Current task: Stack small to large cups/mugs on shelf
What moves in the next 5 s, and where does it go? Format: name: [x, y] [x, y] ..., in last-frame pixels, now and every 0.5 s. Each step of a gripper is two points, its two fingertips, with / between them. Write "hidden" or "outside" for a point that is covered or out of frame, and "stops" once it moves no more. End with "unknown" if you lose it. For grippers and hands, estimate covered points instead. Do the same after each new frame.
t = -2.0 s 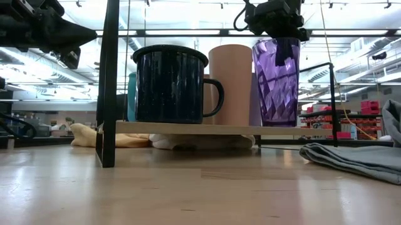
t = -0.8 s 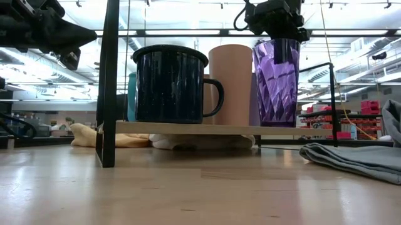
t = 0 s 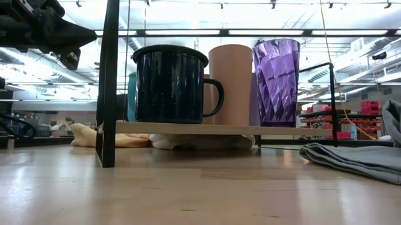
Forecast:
robot's left gripper: [98, 37]/[96, 35] [97, 30]/[97, 30] [98, 15]/[98, 15] [97, 47]/[97, 47] [100, 48]/[99, 47] stops
robot's right gripper: outside/[271, 9] outside outside outside outside outside outside outside outside outside outside

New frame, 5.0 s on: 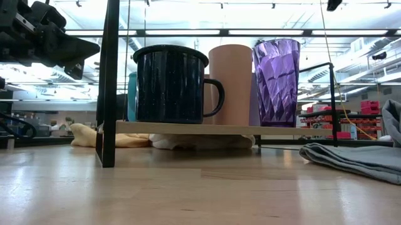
robot's right gripper: outside outside outside outside outside outside outside outside [323, 2]/[315, 14] [318, 29]/[311, 39] [315, 40]/[314, 42]

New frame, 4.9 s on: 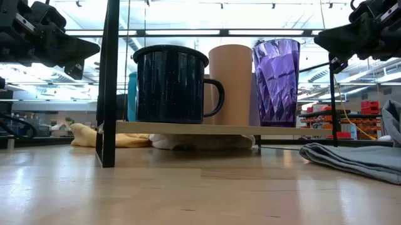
robot's right gripper: [317, 36]/[312, 42] [315, 47]/[315, 47] [314, 38]/[314, 38] [317, 14]/[317, 14] outside [319, 8]/[319, 8] [319, 10]/[319, 10] [316, 30]/[316, 30] [318, 44]/[318, 44] [318, 49]/[318, 49] [318, 49]/[316, 51]

